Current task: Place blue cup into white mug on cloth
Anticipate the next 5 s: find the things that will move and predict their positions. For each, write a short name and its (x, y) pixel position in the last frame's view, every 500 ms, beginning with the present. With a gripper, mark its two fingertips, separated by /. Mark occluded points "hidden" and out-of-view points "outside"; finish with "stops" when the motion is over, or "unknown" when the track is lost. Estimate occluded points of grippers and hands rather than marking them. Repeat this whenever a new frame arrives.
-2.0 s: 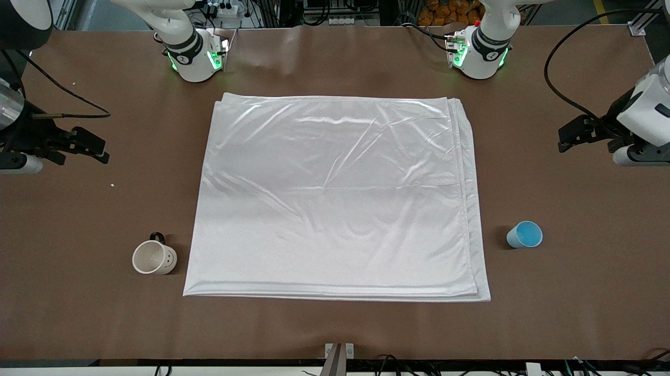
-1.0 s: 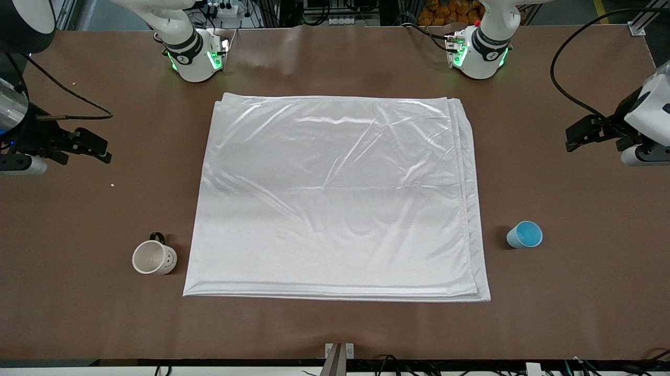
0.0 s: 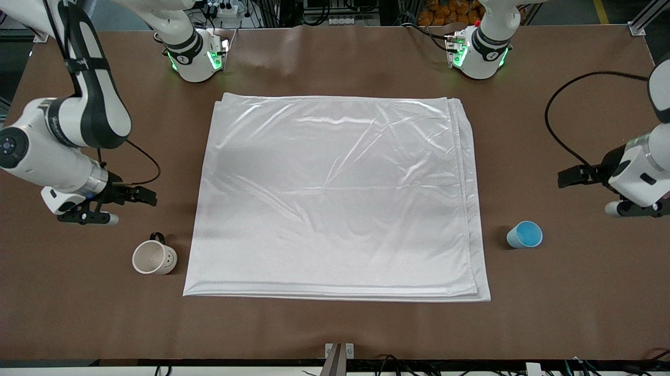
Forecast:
white mug with black handle: (154, 256) (154, 256) (154, 256) (153, 258) (152, 263) (212, 250) (304, 216) (350, 200) (361, 198) stops
blue cup: (524, 235) (524, 235) (524, 235) (524, 235) (523, 235) (523, 235) (527, 239) (518, 236) (477, 222) (427, 208) (388, 193)
left gripper: (156, 205)/(155, 195) (169, 223)/(168, 214) (166, 239)/(168, 228) (163, 246)/(164, 234) (162, 250)/(163, 237) (222, 233)/(226, 220) (315, 199)/(319, 186) (360, 186)/(364, 174) (370, 185)/(374, 173) (372, 173)/(374, 161) (329, 148)/(333, 136)
right gripper: (559, 186)/(559, 174) (536, 224)/(536, 215) (526, 236)/(526, 228) (519, 239)/(519, 230) (520, 239)/(520, 231) (525, 239)/(525, 232) (530, 242)/(530, 236) (522, 238)/(522, 232) (479, 226)/(478, 220) (425, 214)/(423, 208) (384, 198)/(382, 192)

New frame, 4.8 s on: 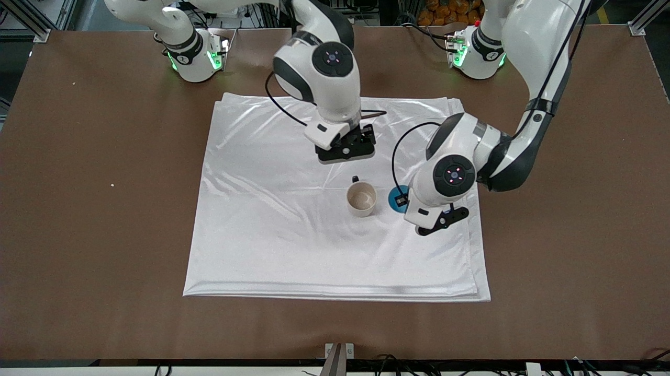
blue cup: (402, 198) (364, 184) (361, 193) (360, 196) hidden (368, 197) stops
left gripper: (372, 154)/(374, 141) (259, 140)/(264, 126) (115, 157)/(114, 143) (95, 157)/(92, 144) (92, 157)/(89, 144) (96, 157)/(93, 143) (96, 157)/(93, 143) (97, 157)/(94, 143) (101, 158)/(99, 144) (108, 158)/(106, 145) (112, 160)/(110, 146)
right gripper: (399, 205)/(397, 198) (358, 188)/(357, 182) (355, 196)/(354, 190) (354, 200)/(353, 194) (354, 203)/(353, 194) (358, 209)/(355, 199) (405, 229)/(402, 219) (481, 239)/(479, 227) (546, 215)/(545, 201) (571, 166)/(571, 150) (569, 138)/(570, 122)

